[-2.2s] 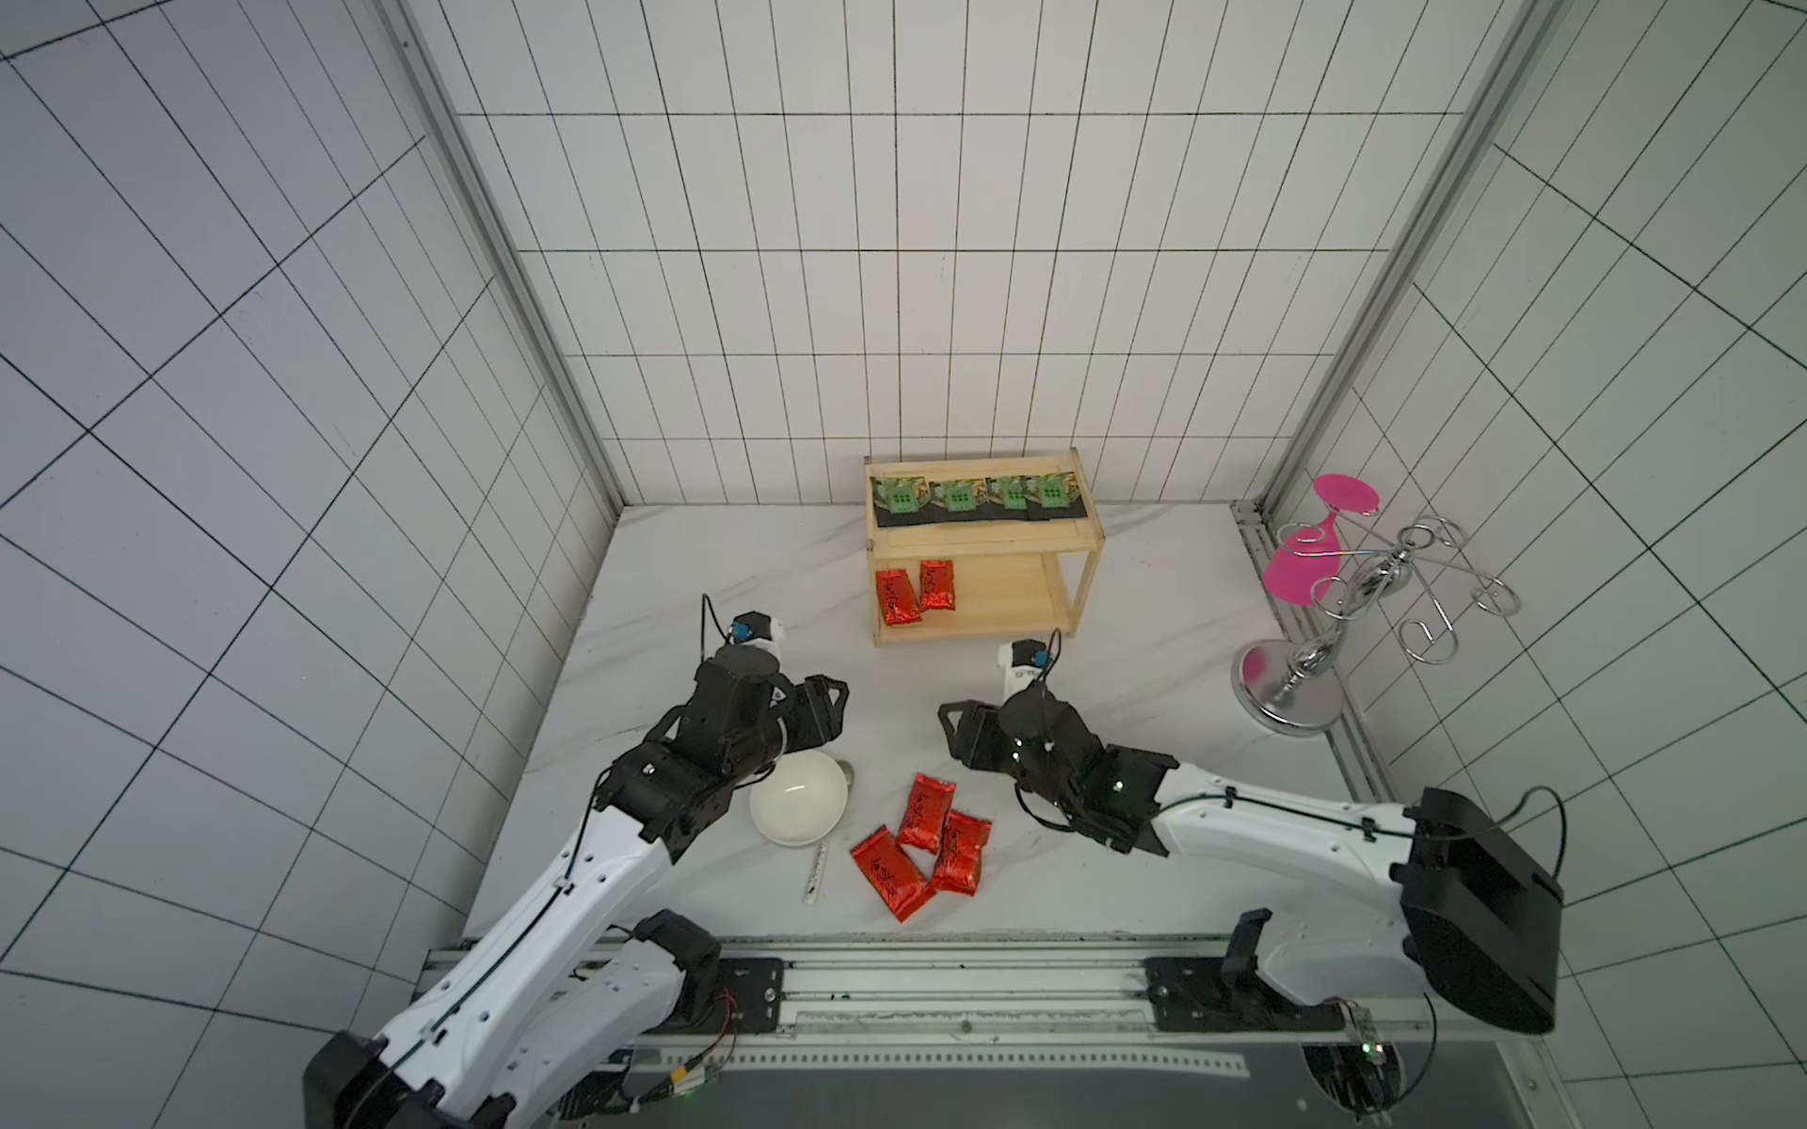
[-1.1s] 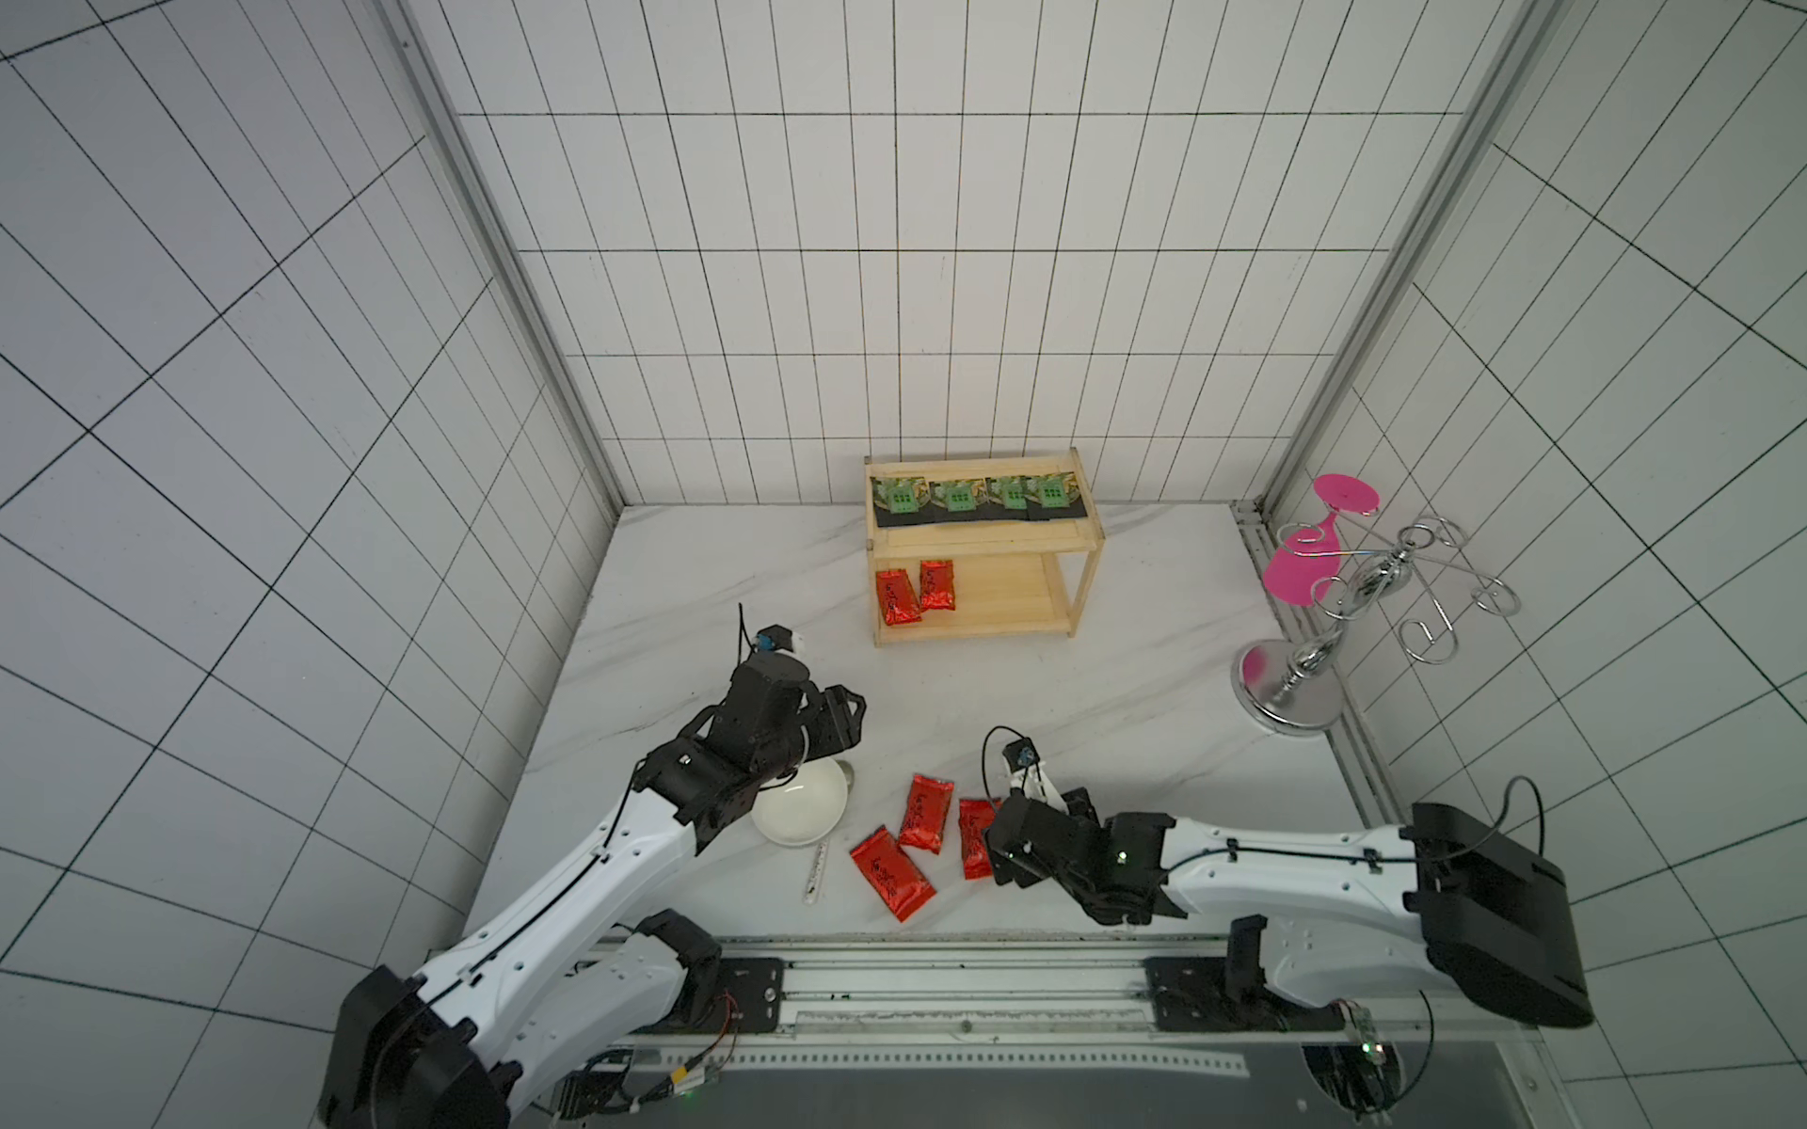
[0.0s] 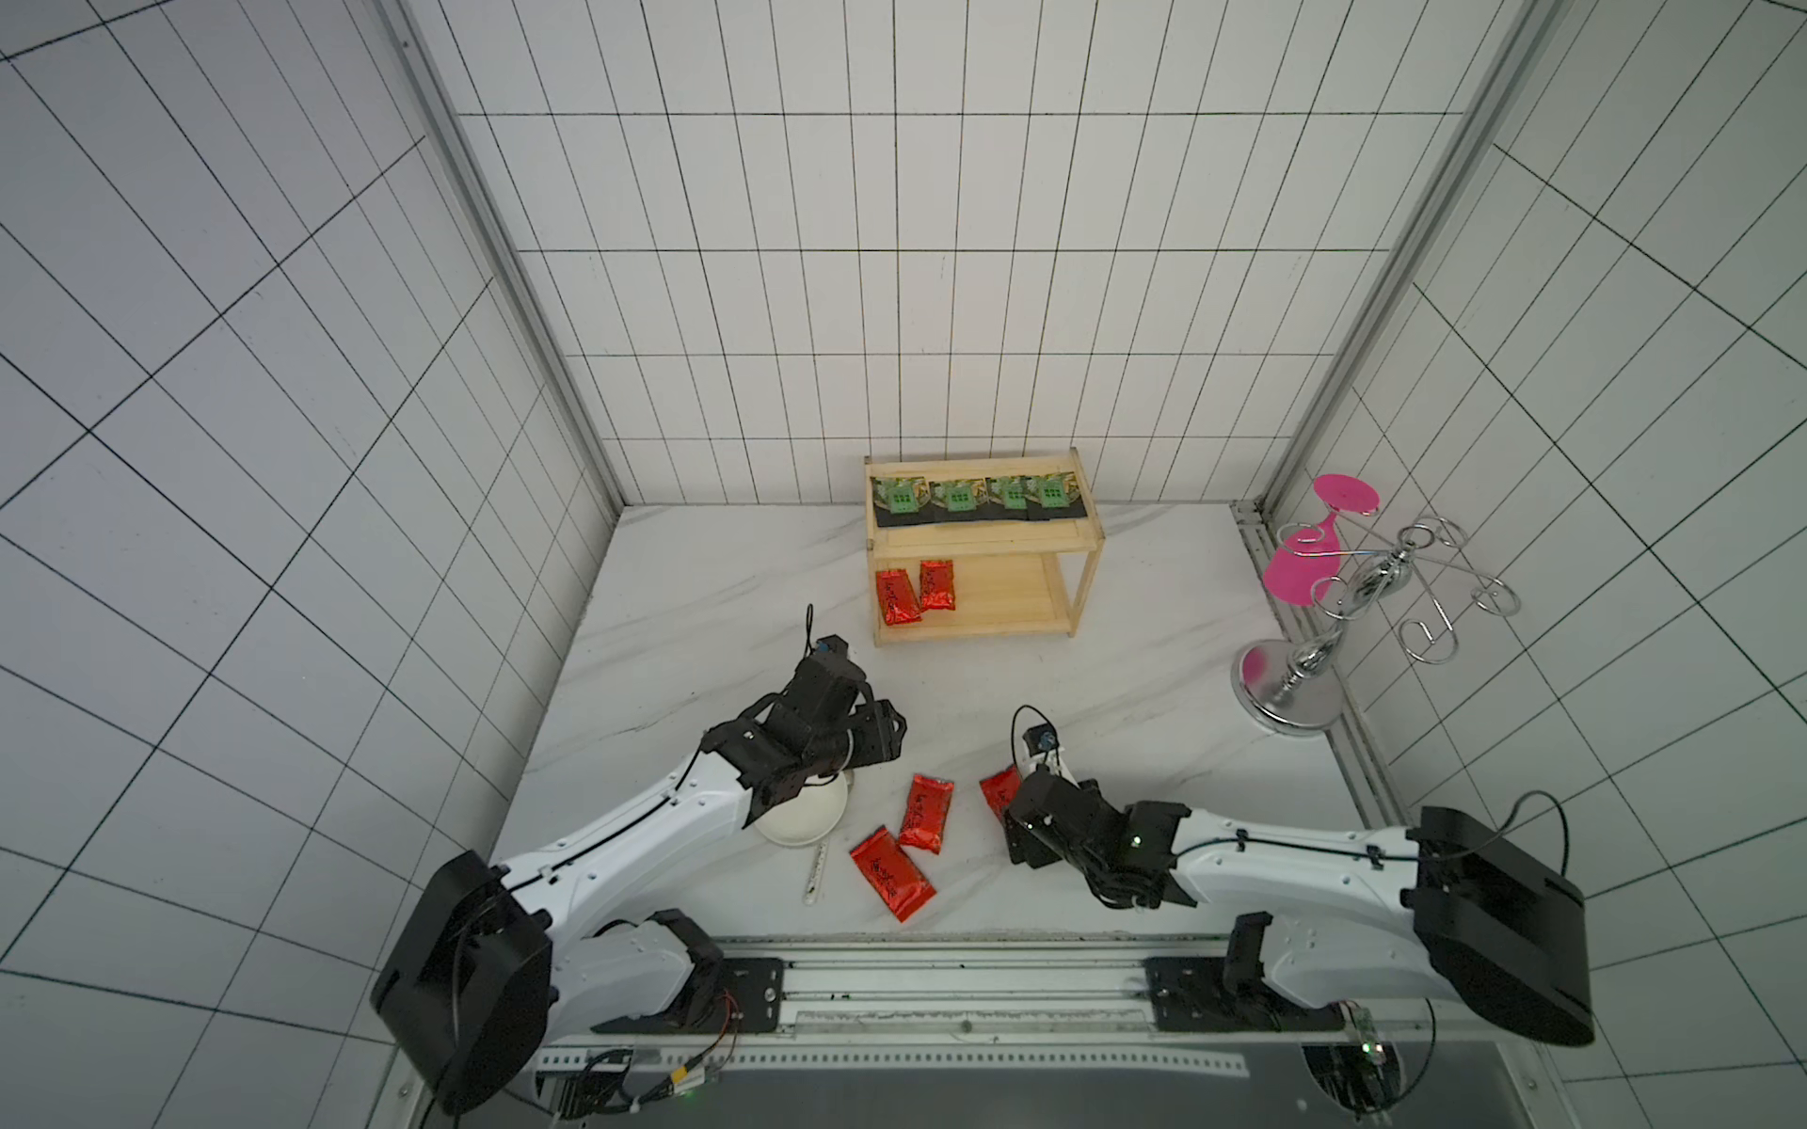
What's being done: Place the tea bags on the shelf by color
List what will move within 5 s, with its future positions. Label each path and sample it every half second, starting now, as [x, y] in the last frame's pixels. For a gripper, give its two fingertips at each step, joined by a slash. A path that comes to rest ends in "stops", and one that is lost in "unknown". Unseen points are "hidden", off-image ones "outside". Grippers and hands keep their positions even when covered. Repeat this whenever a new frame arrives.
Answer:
red tea bag: [1011, 804] [1013, 804] [1015, 804] [1016, 804] [1025, 807] [1019, 742] [1016, 731] stops
robot's left gripper: [865, 733]/[904, 725] [965, 755]/[996, 757] [982, 768]/[1008, 770] [979, 780]/[1003, 782] [994, 790]/[994, 790] [984, 735]/[985, 735] [980, 724]/[981, 724] stops
robot's right gripper: [1004, 816]/[1058, 798] [1017, 795]/[1043, 785] [1026, 823]/[1036, 819] [1037, 821]/[1044, 819] [1041, 818]/[1048, 816] [1056, 769]/[1067, 774] [1055, 728]/[1061, 738] [1048, 729]/[1050, 734] [1049, 738]/[1049, 738] [1056, 745]/[1056, 746] [1057, 729]/[1060, 743]

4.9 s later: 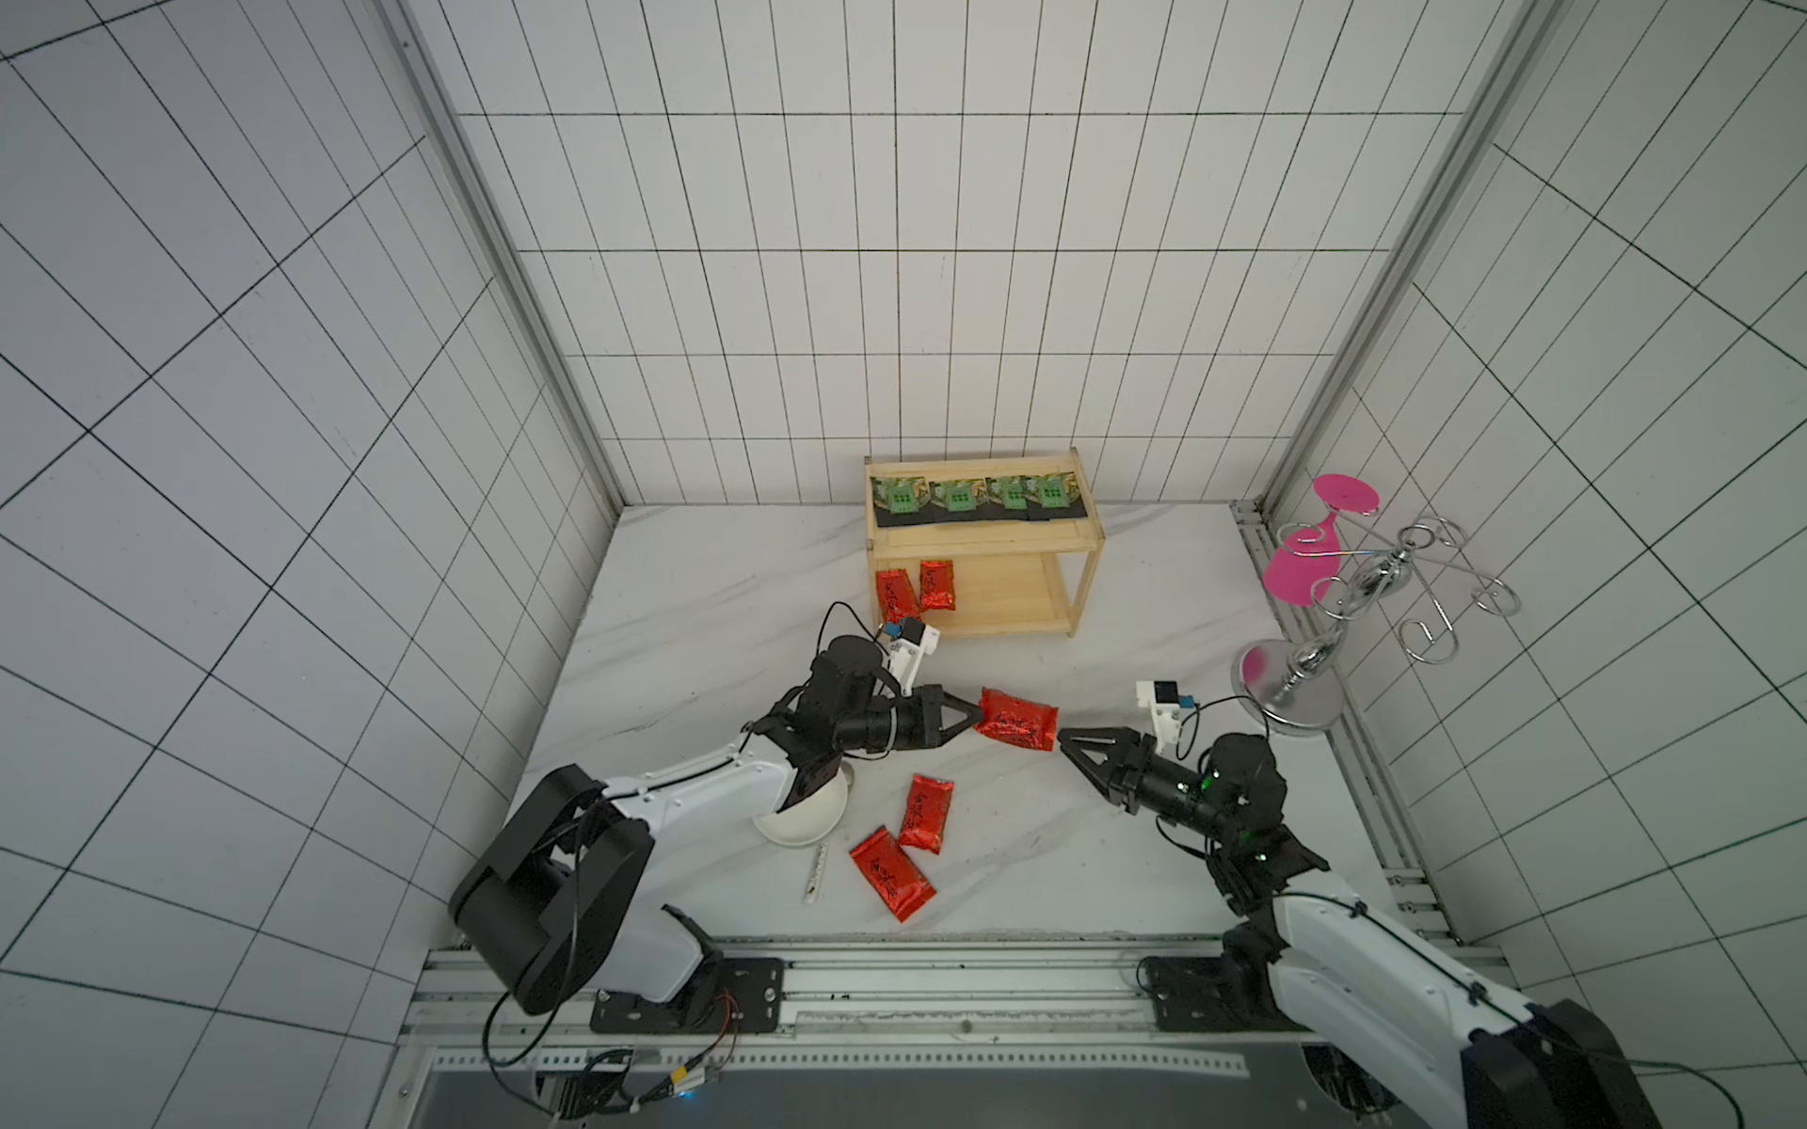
red tea bag: [1016, 720] [1020, 718] [1025, 714] [1041, 685] [1012, 614] [994, 587] [980, 581] stops
robot's left gripper: [980, 714]/[980, 713] [982, 710]/[983, 710] [985, 713]/[986, 713] [930, 695]/[956, 689] [809, 672]/[844, 662] [798, 684]/[833, 673] [796, 685]/[832, 674] [796, 686]/[832, 675] [797, 687]/[832, 676] [802, 690]/[836, 679] [810, 702]/[843, 692]
robot's right gripper: [1058, 734]/[1061, 744] [1047, 724]/[1048, 734] [1044, 728]/[1044, 729] [1062, 711]/[1062, 712] [1019, 608]/[1019, 609] [998, 589]/[998, 590] [982, 589]/[983, 594] [965, 588]/[966, 594] [966, 587]/[970, 603] [944, 640]/[970, 650] [901, 817]/[962, 783]

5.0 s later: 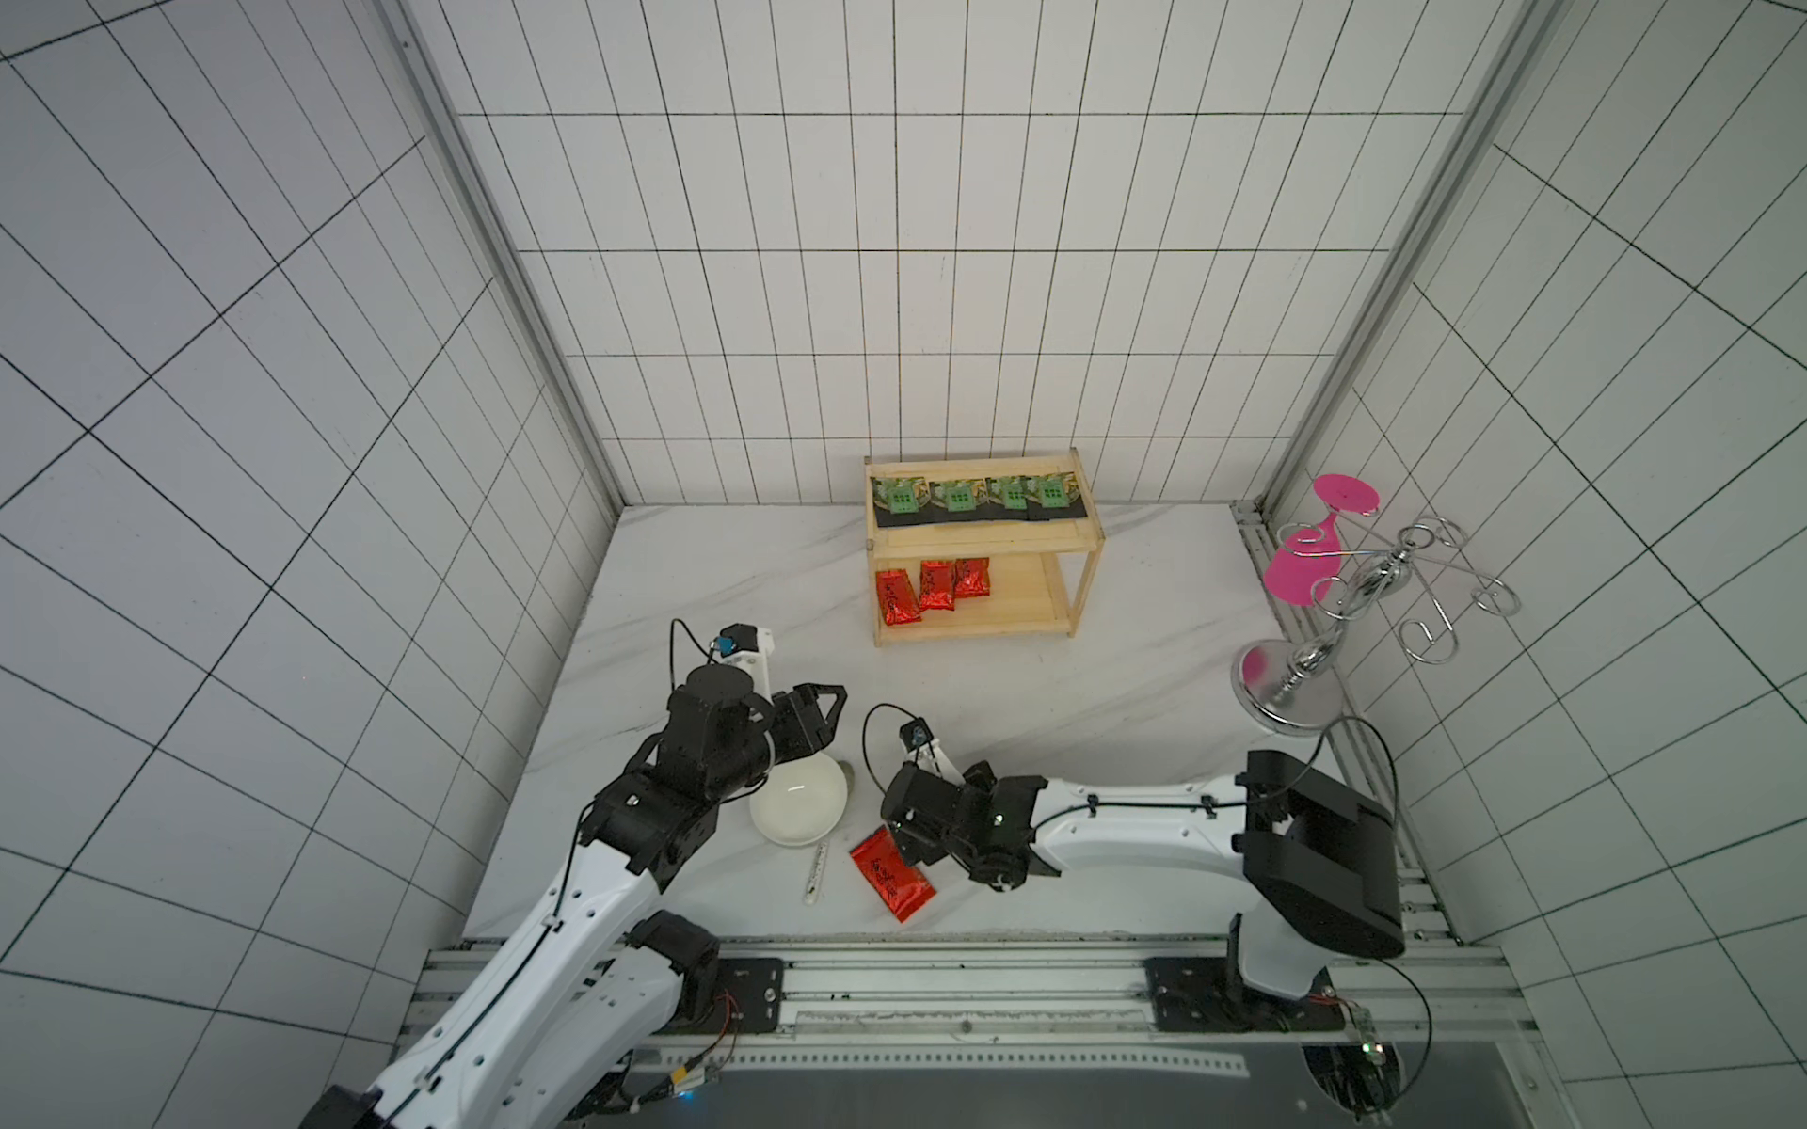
red tea bag: hidden hidden [966, 810] [966, 807] hidden hidden [991, 782] [996, 782] [999, 782] [999, 780] [996, 767]
robot's left gripper: [810, 702]/[843, 692] [820, 705]/[852, 694] [828, 709]/[859, 698] [838, 712]/[869, 702] [837, 714]/[868, 703] [837, 718]/[869, 707] [892, 750]/[925, 744] [949, 766]/[977, 765] [958, 764]/[982, 764] [963, 771]/[972, 771] [966, 762]/[966, 762]
robot's right gripper: [901, 817]/[962, 783] [918, 813]/[976, 782] [962, 799]/[1019, 775] [944, 816]/[1003, 799] [928, 818]/[981, 801] [957, 820]/[994, 799] [995, 793]/[1041, 765] [1021, 788]/[1032, 785] [1014, 795]/[1018, 795] [1016, 793]/[1019, 793] [1022, 773]/[1041, 774]

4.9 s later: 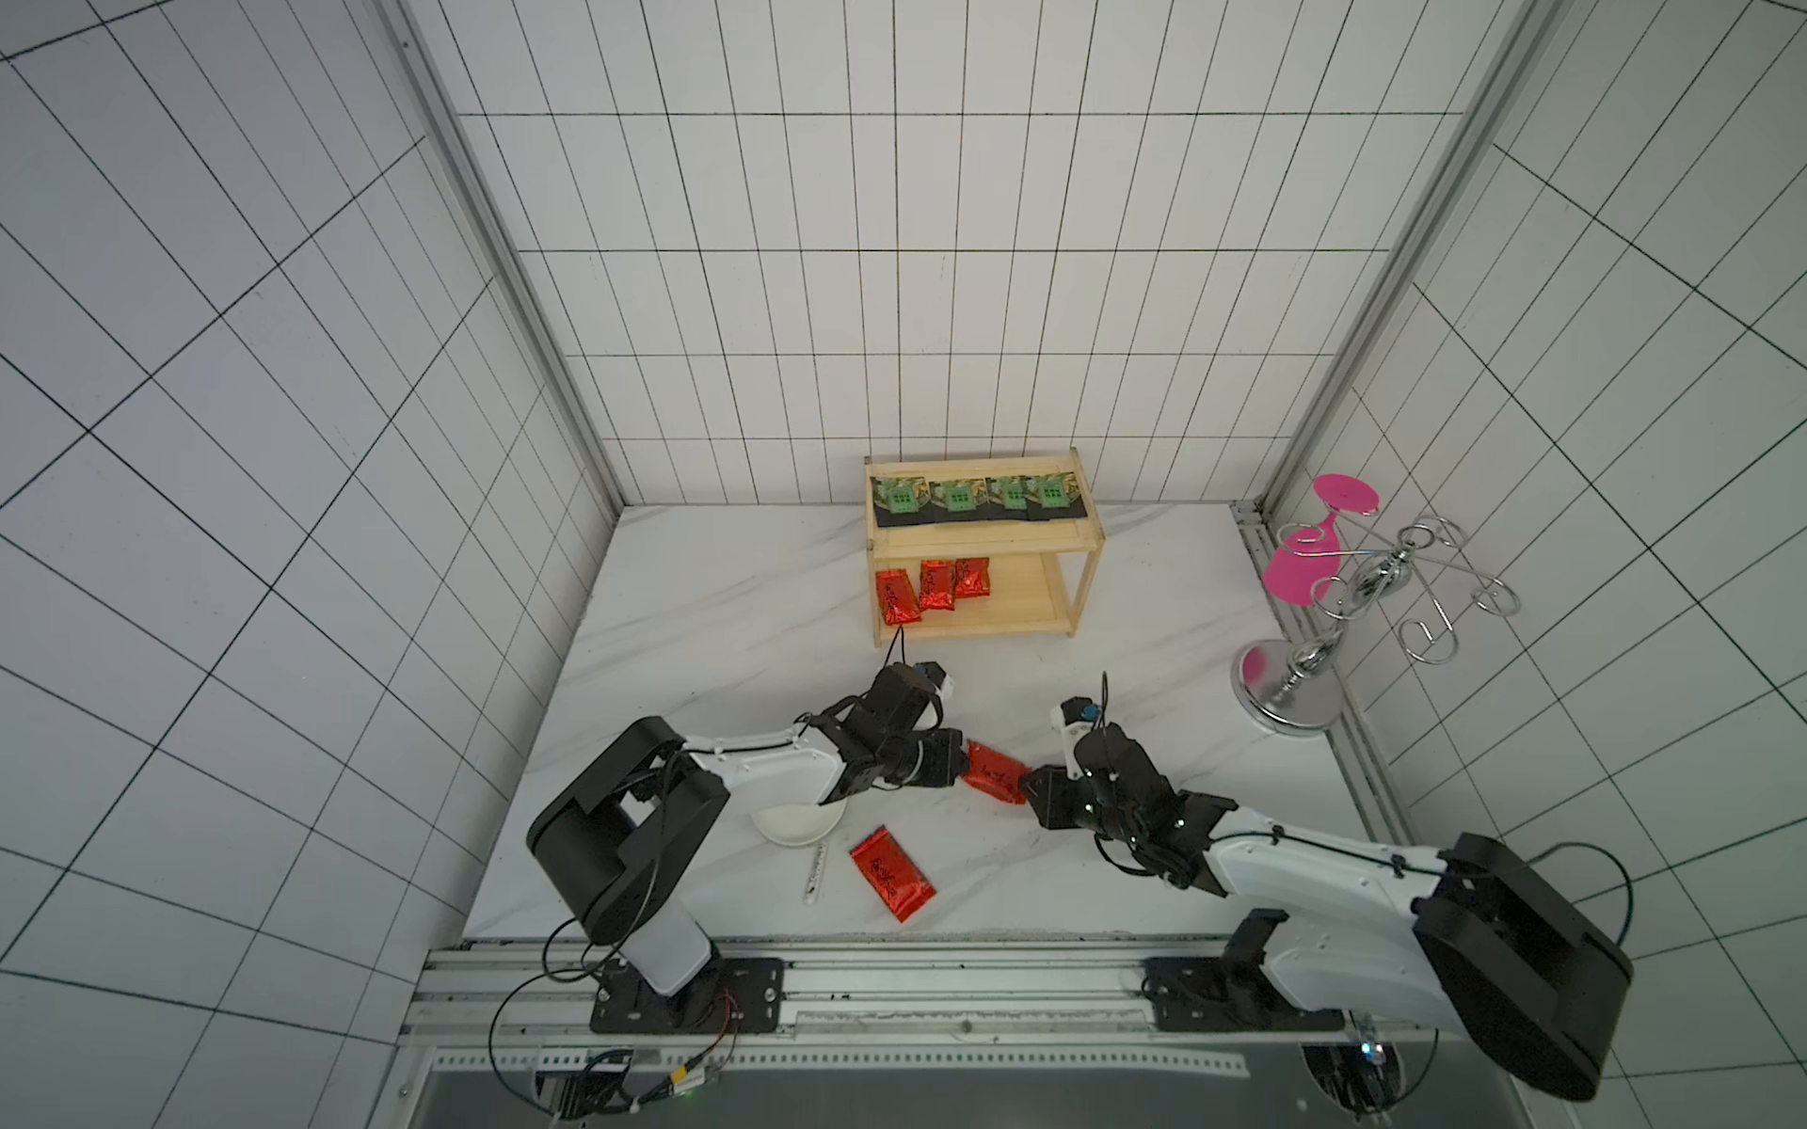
red tea bag: [997, 773] [991, 739] [996, 730] [1015, 701] [1013, 609] [1015, 585] stops
robot's left gripper: [967, 764]/[967, 764] [958, 737]/[959, 737] [964, 725]/[965, 724] [911, 705]/[938, 697] [806, 674]/[844, 661] [805, 692]/[845, 680] [801, 694]/[842, 682] [800, 693]/[841, 682] [796, 692]/[837, 680] [775, 676]/[817, 663] [773, 680]/[815, 665]
robot's right gripper: [1020, 782]/[1030, 782] [1030, 747]/[1044, 760] [1024, 733]/[1026, 735] [1038, 722]/[1038, 723] [1028, 613]/[1028, 614] [1028, 598]/[1028, 599] [1023, 603]/[1023, 605] [1016, 602]/[1017, 609] [1004, 589]/[1012, 616] [926, 704]/[955, 702] [931, 822]/[964, 797]

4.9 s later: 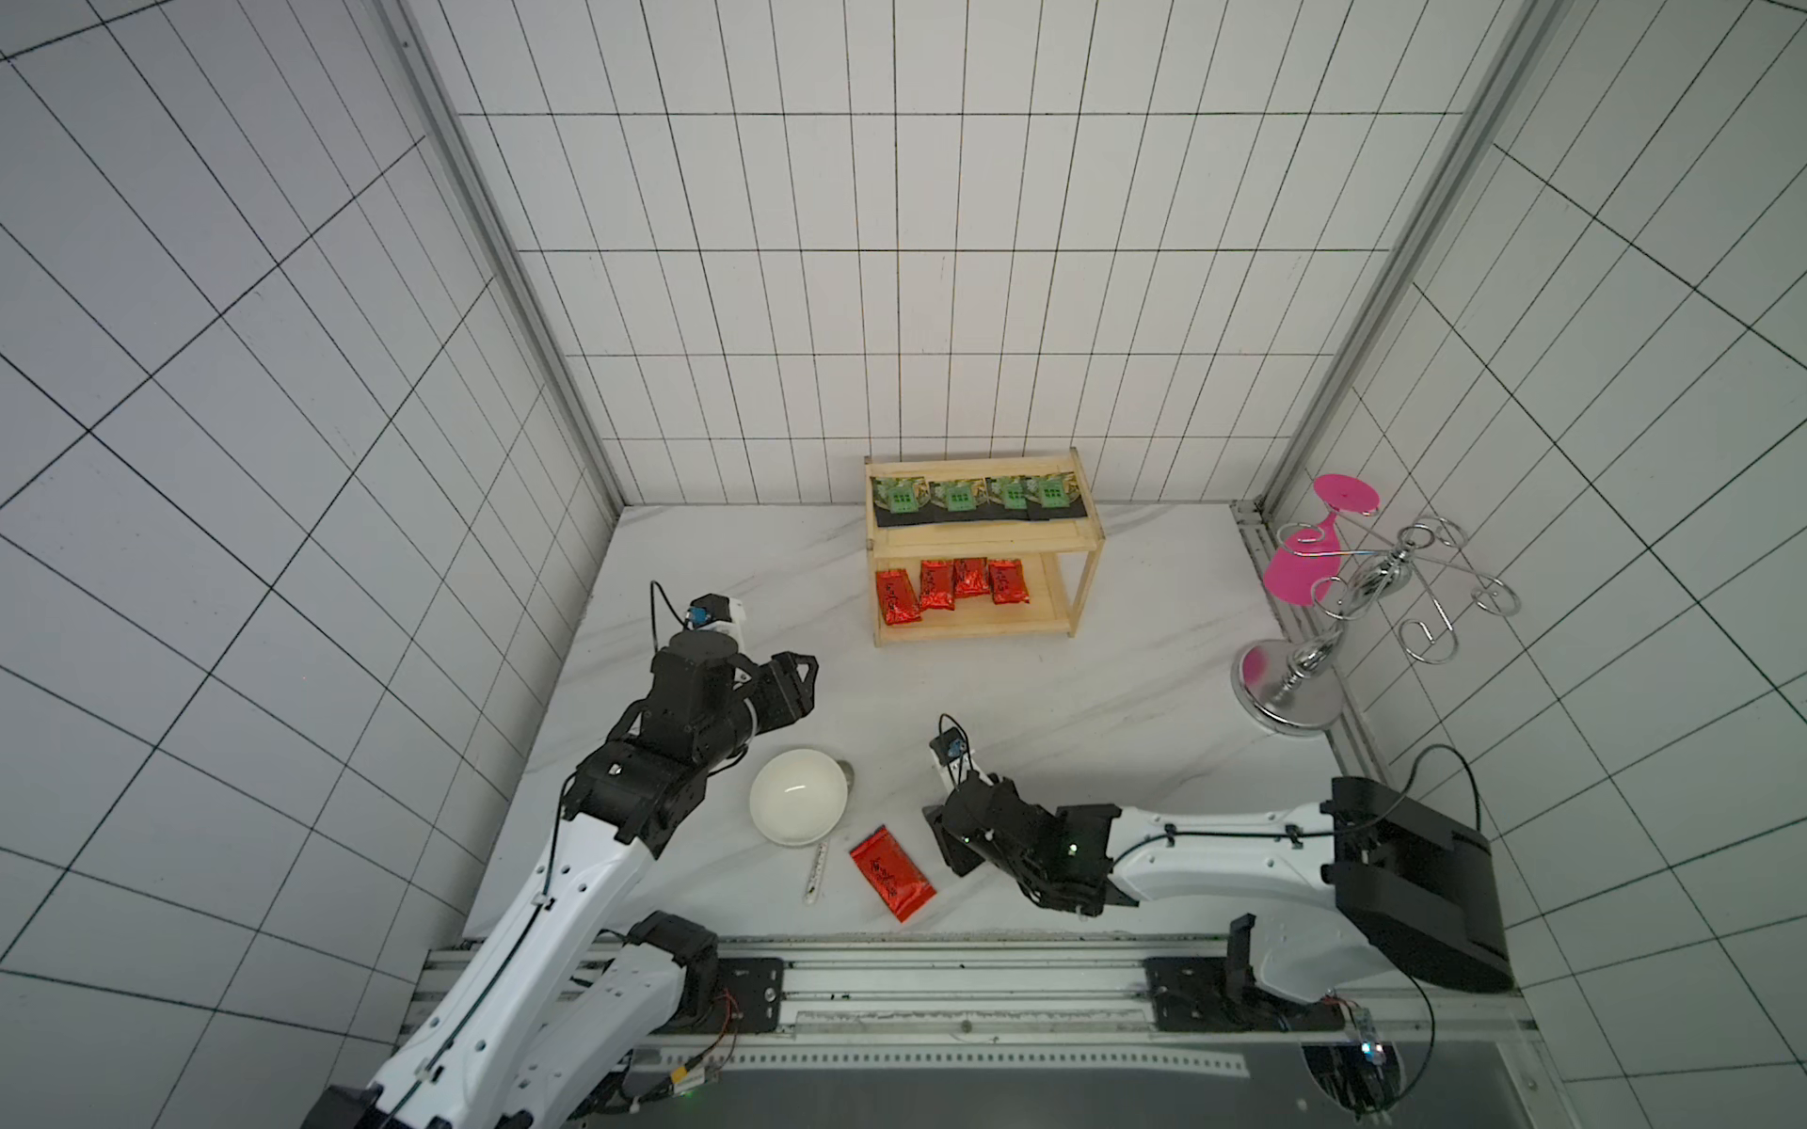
red tea bag: [892, 872] [892, 872] [895, 870] [898, 867] [958, 814] [990, 792] [991, 794] [991, 790] [983, 763] [988, 724] [996, 710]
robot's left gripper: [772, 678]/[814, 663] [764, 680]/[807, 664] [767, 686]/[809, 670] [776, 687]/[818, 672] [849, 730]/[886, 719] [955, 759]/[984, 757] [946, 772]/[973, 773] [958, 778]/[966, 779] [957, 761]/[958, 761] [954, 715]/[955, 714] [963, 707]/[963, 707]
robot's right gripper: [927, 812]/[959, 790] [899, 849]/[948, 802] [871, 891]/[915, 826] [879, 868]/[920, 815] [967, 807]/[1013, 771] [1008, 812]/[1031, 800] [1013, 813]/[1031, 806] [1010, 810]/[1027, 803] [1018, 790]/[1052, 784] [1054, 725]/[1075, 745] [1013, 723]/[1017, 730]

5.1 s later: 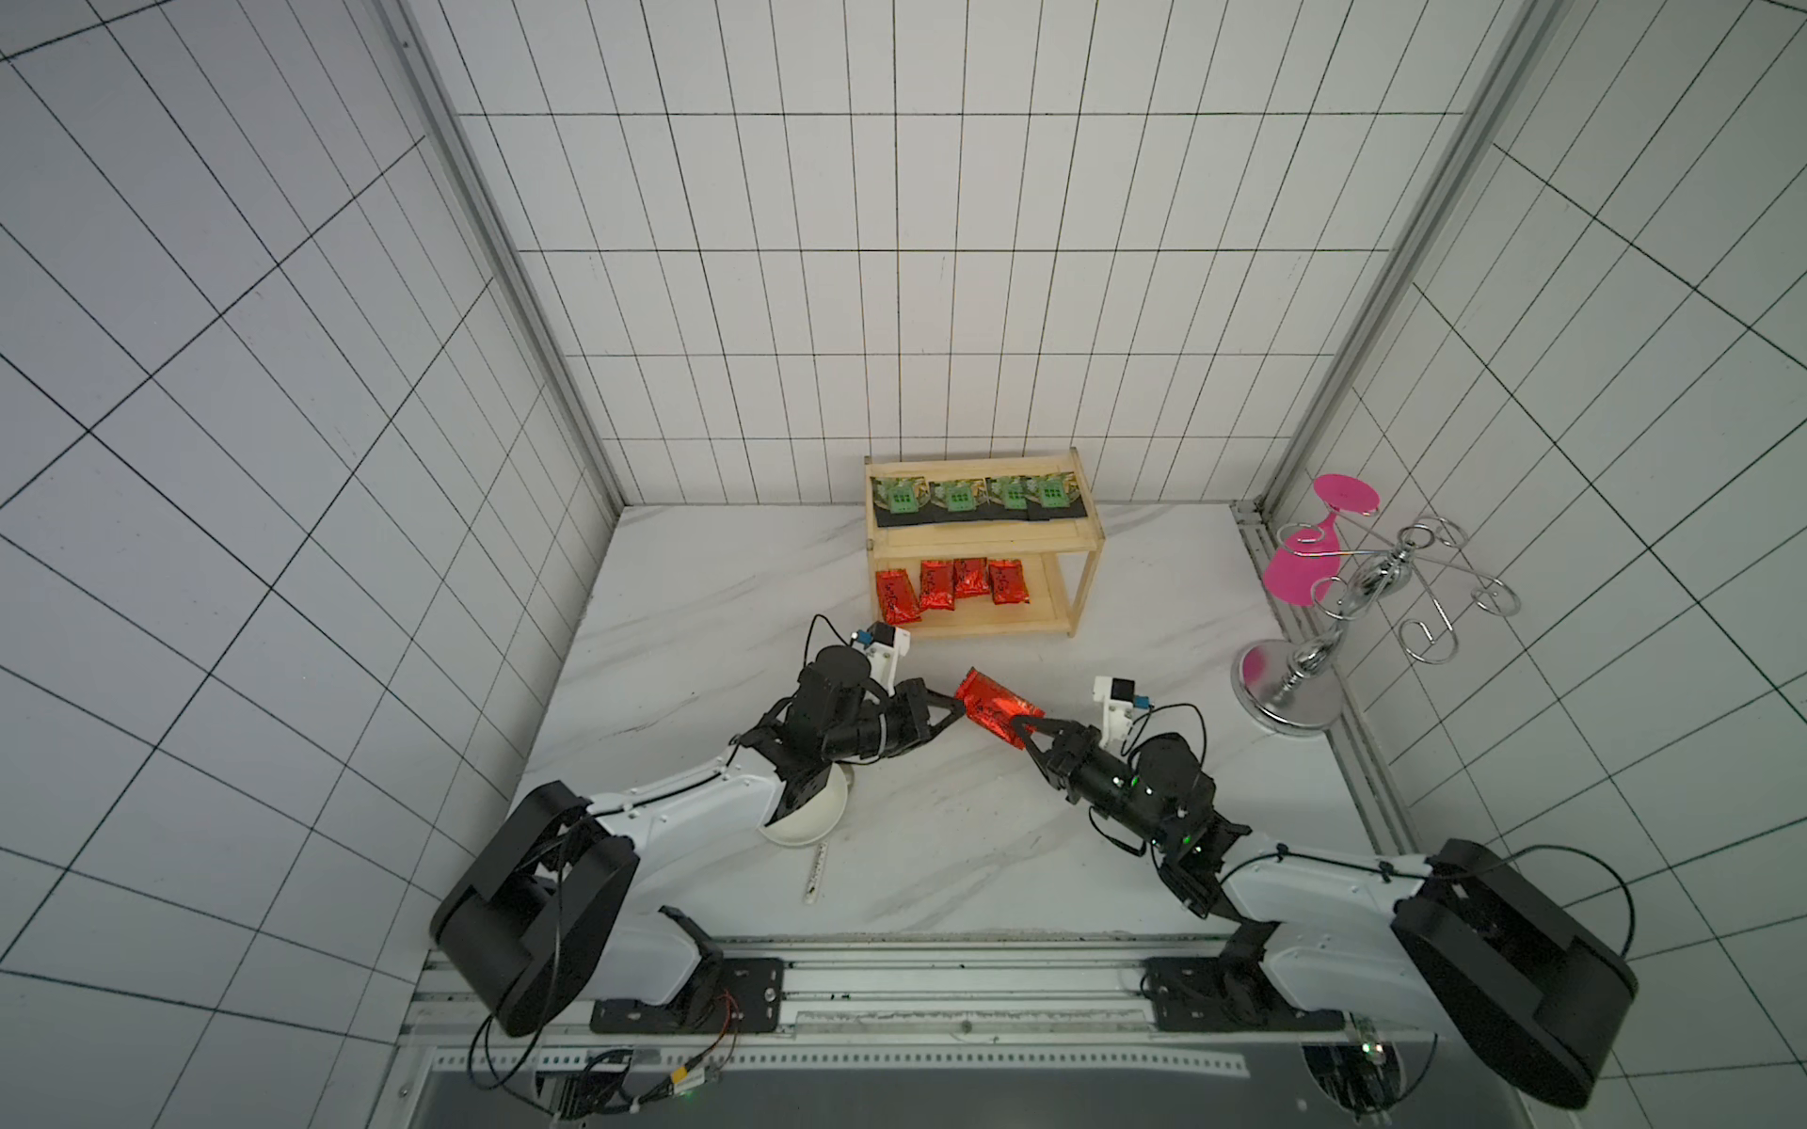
red tea bag: [997, 708] [999, 708] [1004, 684] [1010, 660] [1014, 621] [1053, 579] stops
robot's left gripper: [963, 707]/[963, 707] [964, 709]/[964, 708] [963, 708]/[964, 708] [928, 705]/[959, 690] [842, 688]/[882, 673] [839, 708]/[881, 695] [836, 710]/[879, 696] [835, 710]/[878, 697] [833, 713]/[877, 700] [831, 712]/[875, 699] [802, 685]/[852, 670]
robot's right gripper: [1013, 720]/[1014, 723] [1019, 720]/[1020, 724] [1020, 727]/[1021, 731] [1028, 730]/[1029, 731] [1026, 640]/[1026, 641] [1050, 580]/[1050, 580] [1049, 585]/[1050, 586] [1051, 591]/[1051, 592] [1049, 593]/[1050, 596] [1046, 586]/[1056, 612] [1017, 607]/[1040, 636]

